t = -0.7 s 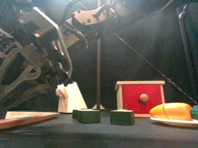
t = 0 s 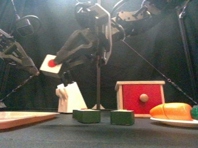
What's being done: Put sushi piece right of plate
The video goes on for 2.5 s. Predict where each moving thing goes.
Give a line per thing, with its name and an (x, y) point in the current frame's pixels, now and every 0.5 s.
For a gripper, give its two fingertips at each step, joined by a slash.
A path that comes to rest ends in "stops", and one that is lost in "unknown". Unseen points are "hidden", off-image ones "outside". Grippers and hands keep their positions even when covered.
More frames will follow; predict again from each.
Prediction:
sushi piece with red center: (52, 66) (85, 79) (100, 88) (103, 93) (108, 103) (113, 114)
sushi piece with orange-red center: (81, 114) (81, 114) (81, 114) (81, 114) (78, 114) (76, 115)
right gripper: (54, 62)/(59, 69) (87, 76)/(92, 80) (102, 85)/(107, 89) (102, 85)/(107, 90) (102, 83)/(105, 90) (101, 81)/(103, 91)

